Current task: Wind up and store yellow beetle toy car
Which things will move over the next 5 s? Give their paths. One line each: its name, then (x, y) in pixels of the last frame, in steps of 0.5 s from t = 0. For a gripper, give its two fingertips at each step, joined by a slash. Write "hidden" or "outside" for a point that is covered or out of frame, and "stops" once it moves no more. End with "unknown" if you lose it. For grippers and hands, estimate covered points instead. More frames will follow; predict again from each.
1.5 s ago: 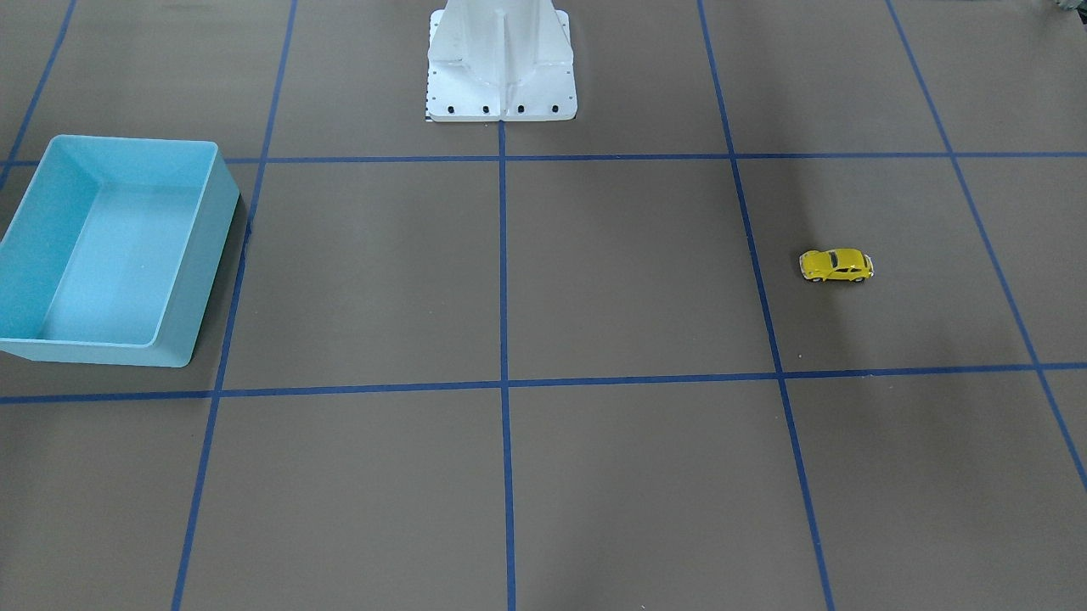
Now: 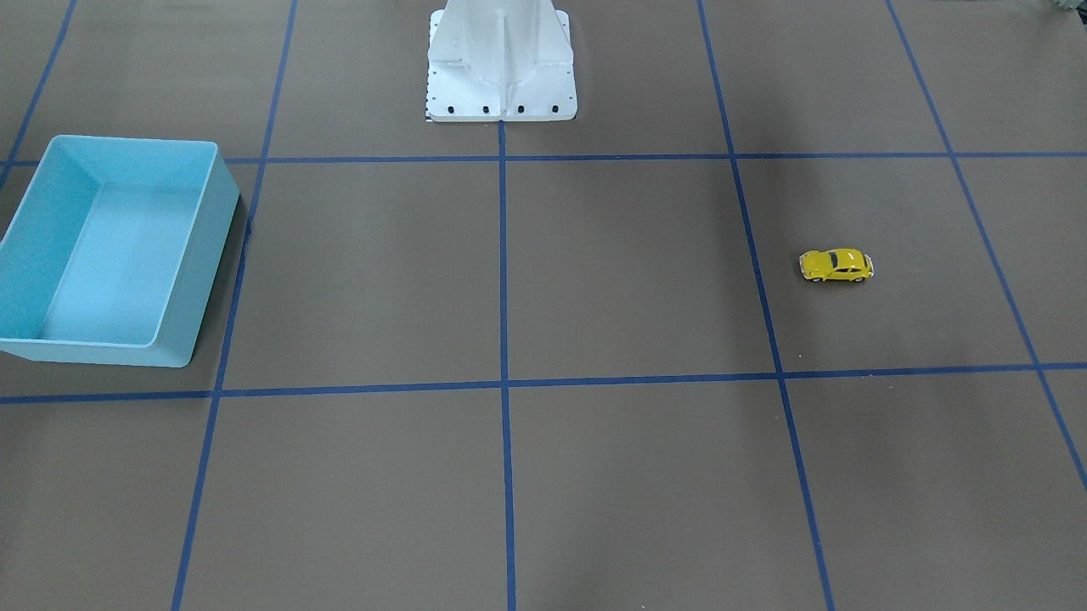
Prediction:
robot's left gripper: outside outside/(1022, 180) (955, 202)/(900, 163) (900, 224)/(864, 178) (861, 247)/(839, 200) (849, 271)/(834, 223) (844, 285)/(830, 237) (842, 292)/(828, 243) (839, 294)/(826, 247) (829, 280)/(823, 256) (816, 270)/(811, 246)

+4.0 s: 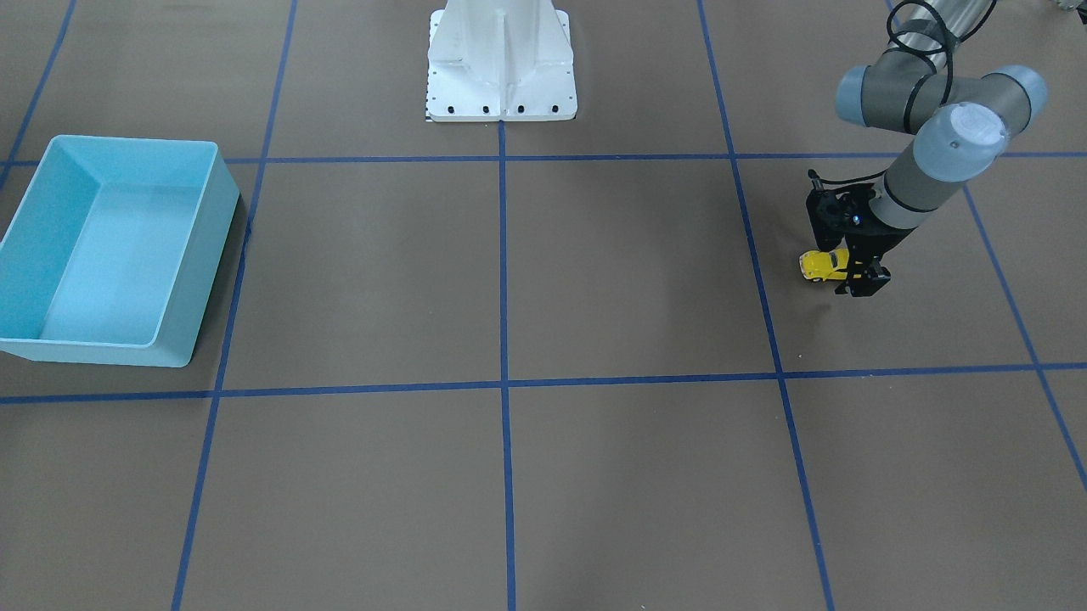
yellow beetle toy car: (836, 265) (828, 261) (820, 256) (816, 255) (814, 255) (813, 254) (812, 252) (820, 253) (842, 259) (881, 257) (921, 255)
robot's left gripper: (839, 293)/(826, 247) (828, 280)/(822, 256) (816, 269)/(811, 246) (812, 270)/(807, 246) (808, 269)/(805, 246) (806, 268)/(801, 245) (806, 268)/(800, 244) (812, 268)/(806, 245) (839, 275)/(832, 251) (888, 271)/(880, 247) (924, 265)/(917, 242)

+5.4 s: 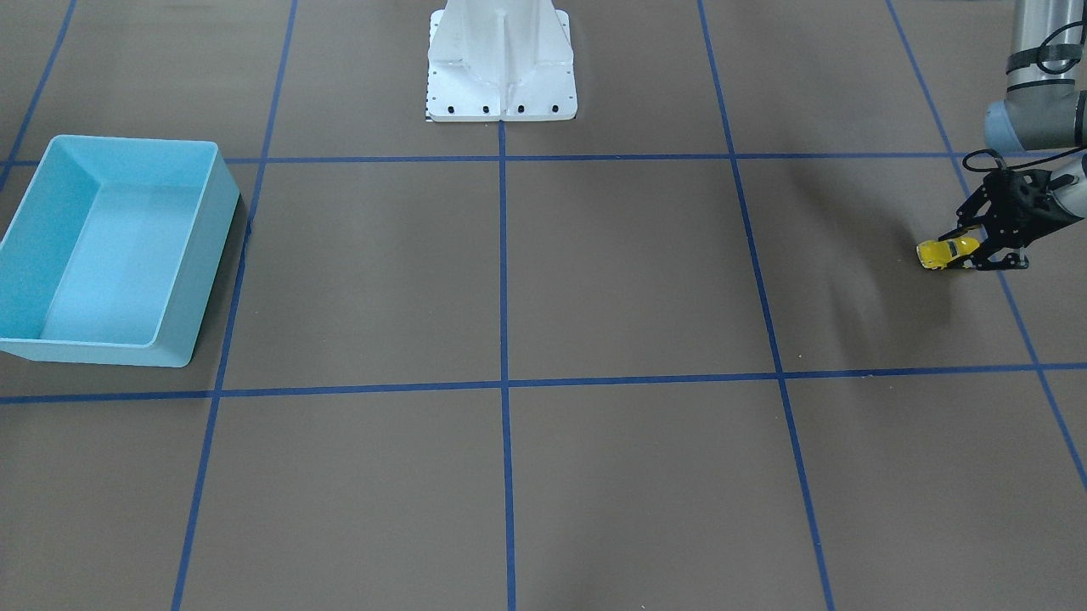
yellow beetle toy car: (949, 253) (907, 255) (845, 257) (649, 266) (517, 272) (446, 276) (437, 277) stops
robot's left gripper: (949, 266)/(941, 243) (985, 265)/(972, 232) (1003, 263)/(982, 217) (1002, 266)/(976, 218) (999, 275)/(958, 230) (1003, 282)/(955, 250) (1013, 285)/(965, 272) (1024, 274)/(971, 274) outside/(1041, 262) outside outside
robot's right gripper: outside outside outside outside outside outside outside (79, 360)/outside (241, 302)/(180, 354) (339, 261)/(298, 317) (398, 240)/(375, 294)

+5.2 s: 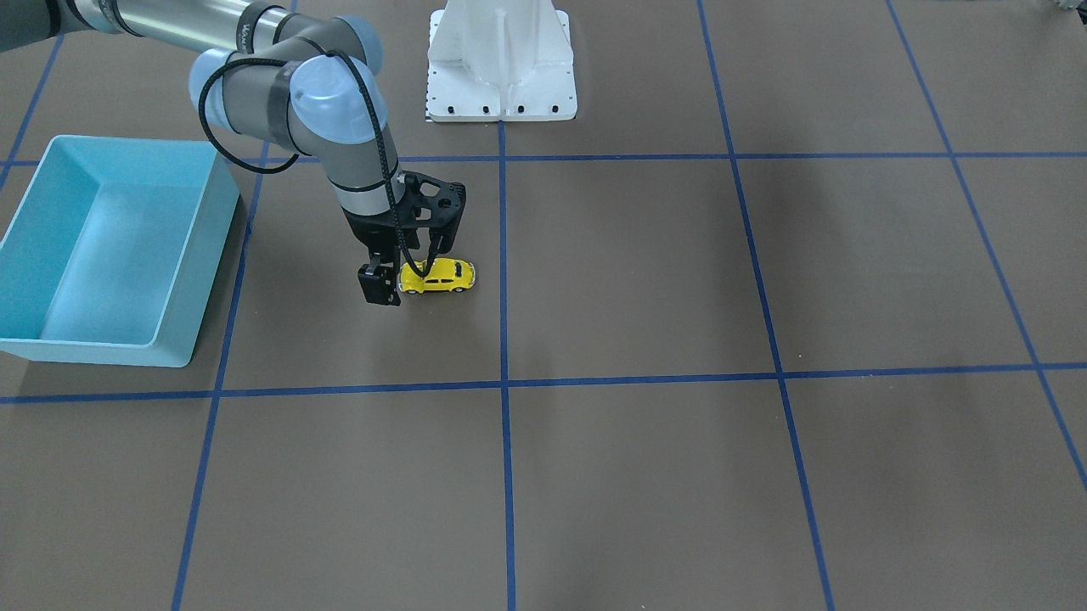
yellow beetle toy car: (437, 277) (437, 277) (437, 277) (435, 276) (406, 256) (376, 236) (244, 207) (126, 192) (102, 215) (105, 250) (115, 266)
robot's right gripper: (414, 251)/(395, 303) (431, 262)/(416, 313) (439, 252)/(426, 302) (442, 250)/(432, 296) (444, 257)/(438, 281) (393, 224)/(383, 250) (247, 190)/(232, 217) (113, 164)/(95, 190) (101, 219)/(83, 244) (107, 246)/(90, 271) (123, 245)/(107, 269)

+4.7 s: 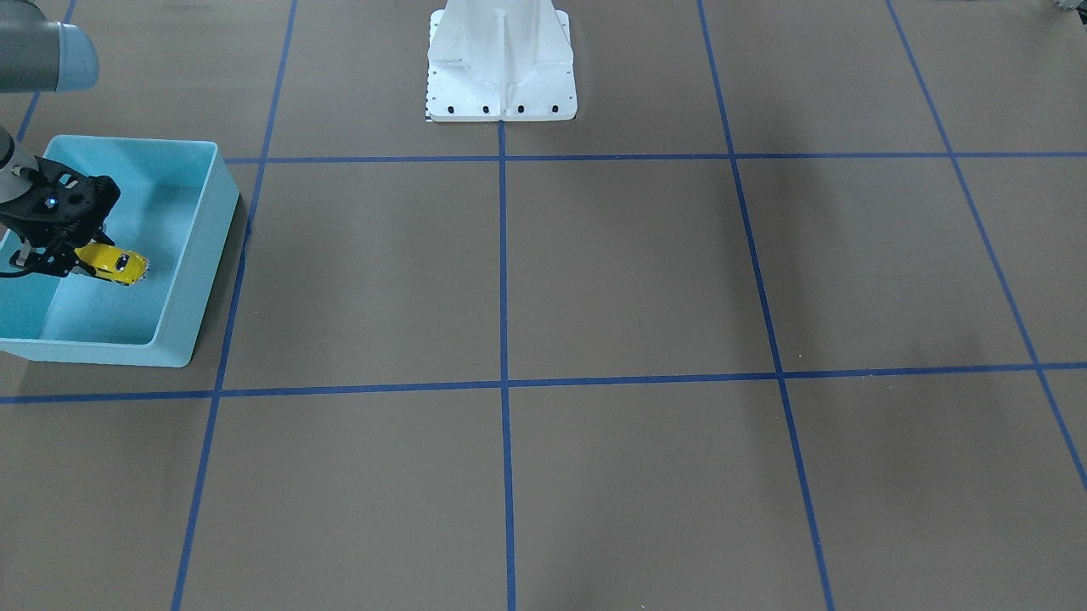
yellow beetle toy car: (107, 263) (120, 268) (132, 273) stops
robot's right gripper: (114, 246)/(97, 271) (127, 244)/(112, 269) (133, 240)/(114, 273) (120, 223)/(86, 276) outside outside outside outside outside outside outside

